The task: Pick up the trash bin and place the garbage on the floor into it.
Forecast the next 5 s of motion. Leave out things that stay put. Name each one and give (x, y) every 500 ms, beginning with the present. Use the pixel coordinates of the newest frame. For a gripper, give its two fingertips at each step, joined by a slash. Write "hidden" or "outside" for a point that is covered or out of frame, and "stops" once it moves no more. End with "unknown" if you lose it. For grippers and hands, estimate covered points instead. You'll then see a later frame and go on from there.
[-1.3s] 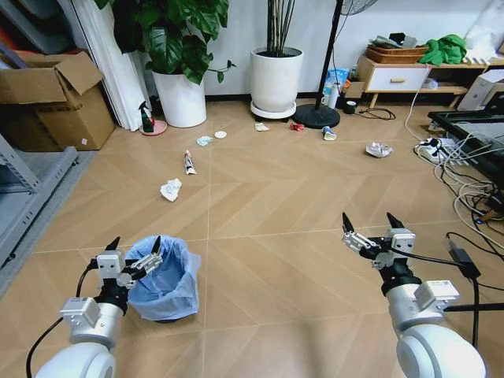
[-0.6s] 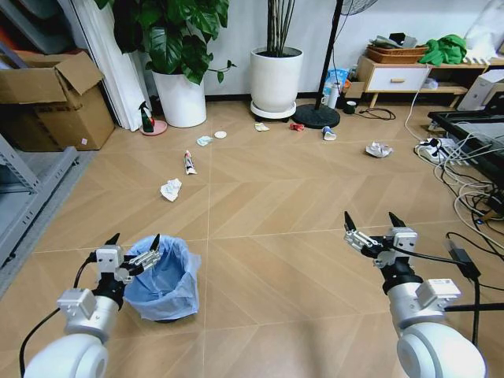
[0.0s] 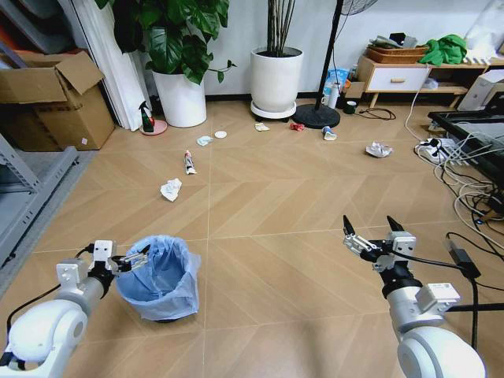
trash bin with blue liner: (159, 278) (159, 278) (159, 278) (159, 278) (159, 278) (160, 277) (161, 271) (161, 256) (161, 241) (162, 233) (165, 233)
robot's left gripper: (120, 246)/(151, 247) (113, 259)/(142, 259) (109, 258)/(138, 258) (114, 263)/(142, 264) (124, 267)/(139, 268) (132, 269)/(132, 269) (131, 262)/(131, 262) (128, 240)/(128, 240) (122, 234)/(122, 234) (124, 232)/(124, 232) (127, 232)/(127, 232)
robot's right gripper: (386, 217)/(348, 218) (379, 219)/(343, 220) (374, 221)/(339, 223) (373, 221)/(338, 223) (375, 223)/(340, 224) (378, 222)/(343, 224) (386, 219)/(350, 218) (387, 212)/(351, 210) (383, 214)/(347, 213) (380, 214)/(345, 213) (378, 214)/(342, 214)

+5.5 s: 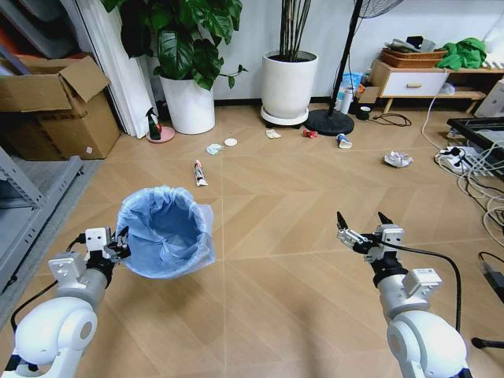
crumpled white paper: hidden hidden (213, 228) (227, 240) (241, 253) (255, 265) stops
flattened toothpaste box: (200, 173) (215, 182) (229, 191) (242, 200) (254, 209) (266, 218) stops
light blue face mask: (214, 149) (227, 156) (240, 162) (251, 169) (262, 175) (272, 182) stops
robot's right gripper: (376, 213)/(341, 214) (375, 213)/(340, 214) (374, 214)/(339, 215) (376, 215)/(340, 216) (373, 217)/(338, 218) (351, 234)/(323, 235) (307, 234)/(284, 240) (277, 243)/(258, 251) (263, 246)/(244, 256) (261, 258)/(243, 269) (258, 262)/(246, 268)

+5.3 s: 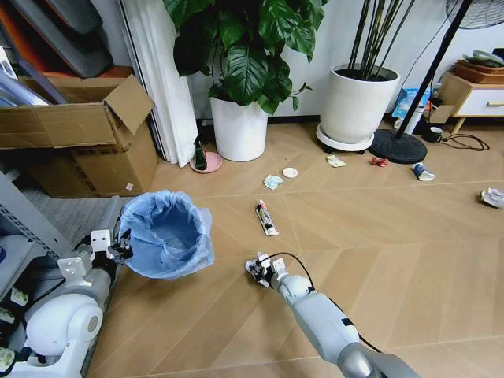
trash bin with blue liner: (166, 235) (168, 235) (167, 237) (178, 245) (186, 248) (187, 244) stops
crumpled white paper: (258, 269) (262, 260) (252, 210) (217, 193) (193, 193) (185, 220) (191, 243) (193, 247) stops
flattened toothpaste box: (266, 218) (266, 218) hidden hidden hidden (266, 218) (266, 218) (266, 218) (267, 221) (270, 245) (274, 274)
light blue face mask: (272, 182) (272, 182) (272, 182) (272, 182) (272, 182) (272, 182) (272, 182) (272, 182) (274, 184) (277, 200) (280, 219)
robot's left gripper: (129, 232)/(130, 232) (131, 232)/(131, 232) (131, 235)/(131, 235) (144, 239)/(144, 239) (157, 237)/(157, 237) (156, 232)/(157, 232) stops
robot's right gripper: (256, 264)/(251, 267) (258, 256)/(258, 256) (247, 205)/(246, 205) (220, 164)/(220, 164) (179, 204)/(179, 204) (181, 217)/(173, 223) (193, 206)/(170, 220) (271, 182)/(246, 189) (312, 206)/(287, 210) (313, 211)/(289, 215) (312, 217)/(288, 221)

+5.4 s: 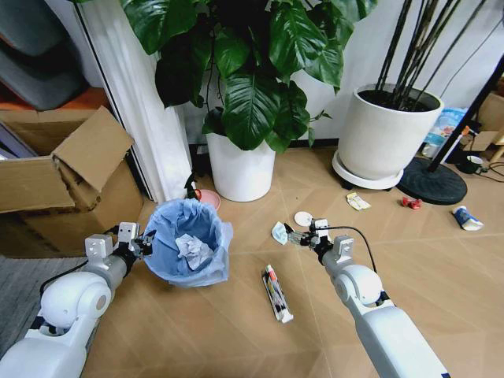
trash bin with blue liner: (187, 243) (184, 243) (184, 243) (185, 243) (186, 243) (187, 243) (189, 243) (199, 244) (208, 245) (208, 242) (206, 240)
crumpled white paper: (194, 250) (191, 251) (191, 251) (192, 251) (193, 251) (193, 251) (195, 251) (205, 252) (214, 253) stops
flattened toothpaste box: (276, 295) (277, 299) (277, 301) (277, 301) (275, 302) (275, 298) (280, 272) (252, 228) (224, 184) (211, 199) (208, 242)
robot's left gripper: (154, 233)/(154, 233) (152, 234)/(152, 234) (151, 234)/(151, 234) (152, 234)/(152, 234) (153, 234)/(153, 234) (153, 234)/(153, 234) (154, 235)/(154, 235) (162, 240)/(162, 240) (181, 234)/(181, 234) (178, 230)/(179, 230) (177, 228)/(177, 228)
robot's right gripper: (309, 220)/(285, 224) (293, 239)/(271, 245) (281, 266)/(260, 275) (278, 289)/(258, 300) (273, 294)/(261, 301) (269, 297)/(267, 298) (280, 256)/(280, 256) (266, 185)/(266, 185) (211, 159)/(211, 159) (200, 199)/(197, 200) (208, 200)/(190, 211)

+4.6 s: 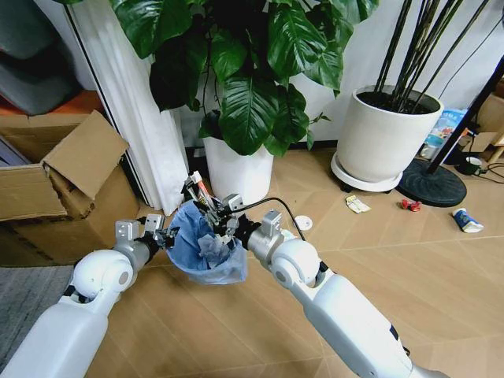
trash bin with blue liner: (207, 241) (206, 240) (197, 240) (195, 243) stops
crumpled white paper: (213, 250) (213, 250) (204, 251) (201, 254) stops
flattened toothpaste box: (209, 209) (207, 254) (199, 259) (197, 264) (197, 266) stops
light blue face mask: (283, 237) (283, 237) (283, 237) (283, 240) (284, 250) (287, 265) (289, 280) (283, 280) (276, 280) (271, 280) (269, 278)
robot's left gripper: (178, 229)/(178, 229) (175, 228)/(176, 228) (165, 228)/(165, 228) (165, 230)/(165, 230) (164, 231)/(164, 231) stops
robot's right gripper: (202, 200)/(196, 203) (214, 194)/(192, 206) (287, 188)/(261, 193) (333, 212)/(307, 215) (334, 224)/(308, 227) (329, 224)/(304, 228) (328, 227)/(302, 232) (324, 228)/(299, 233) (302, 250)/(280, 258) (284, 268)/(265, 277) (277, 268)/(259, 277)

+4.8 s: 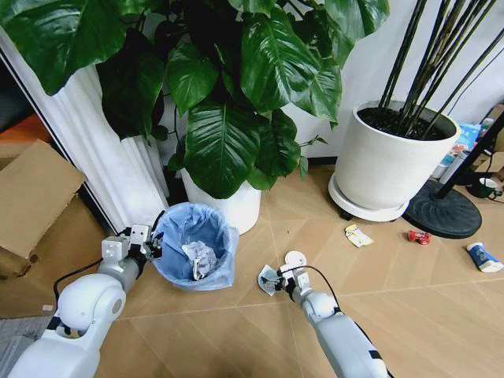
trash bin with blue liner: (194, 246) (194, 246) (195, 246) (196, 246) (198, 250) (200, 254) (202, 257) (206, 256) stops
crumpled white paper: (200, 258) (200, 257) (200, 257) (201, 257) (202, 261) (204, 265) (207, 268) (212, 268) stops
flattened toothpaste box: (197, 269) (197, 268) (197, 268) (198, 268) (200, 271) (202, 275) (205, 278) (209, 276) stops
light blue face mask: (271, 280) (265, 275) (265, 272) (266, 272) (266, 246) (266, 220) (260, 203) (229, 222) (213, 235) (219, 226) (216, 240)
robot's left gripper: (162, 235)/(163, 235) (163, 234)/(163, 234) (163, 234)/(163, 234) (164, 234)/(164, 235) (164, 235)/(164, 235) (162, 241)/(163, 241) (172, 246)/(172, 246) (179, 243)/(179, 243) stops
robot's right gripper: (281, 268)/(262, 277) (273, 268)/(257, 276) (266, 271)/(260, 274) (265, 273)/(265, 273) (268, 269)/(268, 269) (270, 245)/(270, 245) (253, 196)/(253, 196) (217, 225)/(217, 225) (209, 235)/(199, 242) (221, 221)/(197, 236) (269, 205)/(246, 215)

